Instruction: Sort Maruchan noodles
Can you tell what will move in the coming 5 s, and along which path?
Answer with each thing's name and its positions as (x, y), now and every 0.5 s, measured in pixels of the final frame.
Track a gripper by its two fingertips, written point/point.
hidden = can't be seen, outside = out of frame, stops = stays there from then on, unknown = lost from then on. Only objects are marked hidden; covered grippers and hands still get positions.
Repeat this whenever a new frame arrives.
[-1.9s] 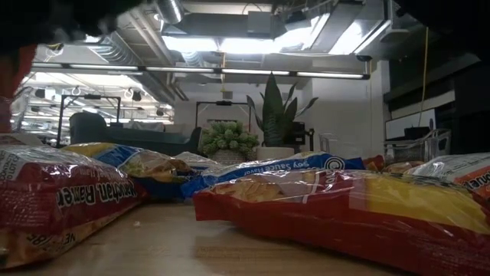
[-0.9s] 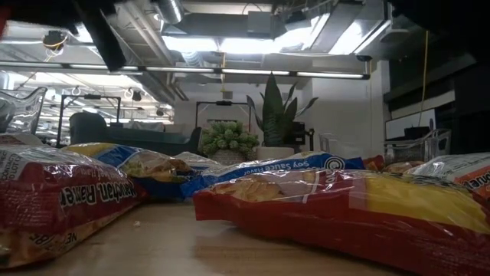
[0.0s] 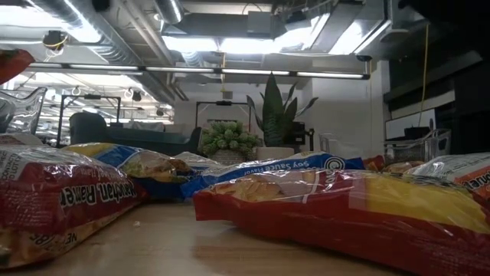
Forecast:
orange noodle packet: (8, 66) (8, 66) (7, 87) (6, 109) (6, 121) (6, 125) (4, 130) stops
robot's right gripper: outside outside outside/(4, 69) outside outside outside outside outside (285, 29)/(284, 28) (431, 61)/(431, 63) (468, 62)/(464, 70)

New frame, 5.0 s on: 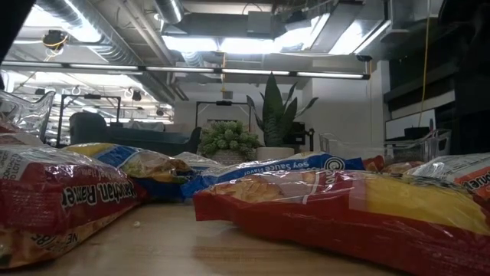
orange and white noodle packet: (461, 175) (461, 175) (459, 174) (458, 174) (458, 175) (460, 173) (461, 172) (459, 171) (450, 167) (416, 113) (385, 60)
robot's left gripper: outside outside (466, 145)/(466, 145) (454, 180)/(454, 180) (441, 195)/(441, 195) (440, 202)/(440, 202) (439, 203)/(439, 203) (437, 202)/(437, 202) (439, 186)/(439, 186) (395, 38)/(395, 38) outside
robot's right gripper: (468, 62)/(464, 70) outside/(477, 88) outside outside outside (479, 118)/outside (458, 144)/(473, 163) (449, 157)/(459, 182) (451, 161)/(455, 174) (439, 115)/(437, 129) outside

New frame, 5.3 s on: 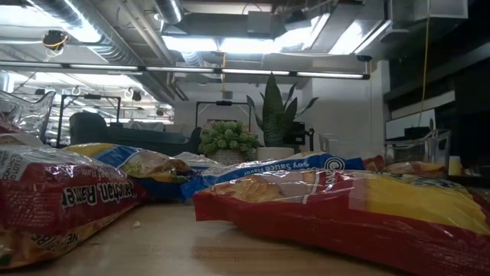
orange noodle packet: (4, 131) (4, 131) (4, 131) (4, 131) (4, 130) (5, 130) (6, 124) stops
red Maruchan ramen packet: (55, 201) (55, 201) (55, 201) (56, 201) (56, 201) (57, 201) (63, 204) (67, 205) stops

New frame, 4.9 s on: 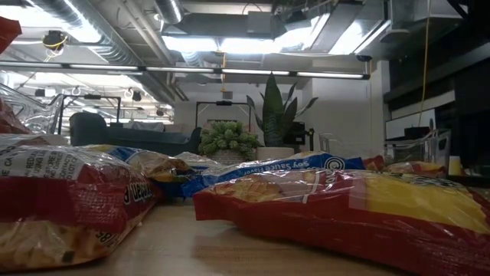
orange and white noodle packet: (4, 33) (5, 36) (5, 36) (5, 36) (4, 35) (4, 34) (3, 40) (2, 49) hidden hidden hidden

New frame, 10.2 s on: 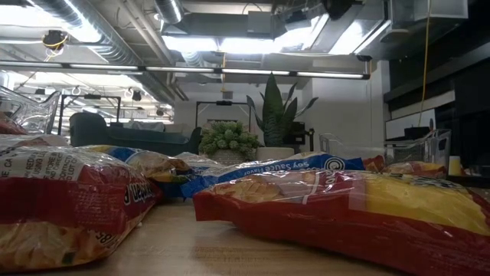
robot's left gripper: outside outside (196, 69)/(199, 56) (177, 101)/(180, 90) (191, 130)/(198, 128) (192, 149)/(199, 151) (188, 162)/(196, 163) (187, 168)/(196, 167) (185, 170)/(195, 168) stops
robot's right gripper: outside outside/(291, 19) (262, 79)/(254, 91) (236, 97)/(231, 110) (225, 121)/(238, 124) (227, 128)/(242, 142) (228, 129)/(243, 144) (232, 135)/(251, 151) (224, 161)/(246, 179) (213, 151)/(234, 172) (205, 154)/(224, 178)

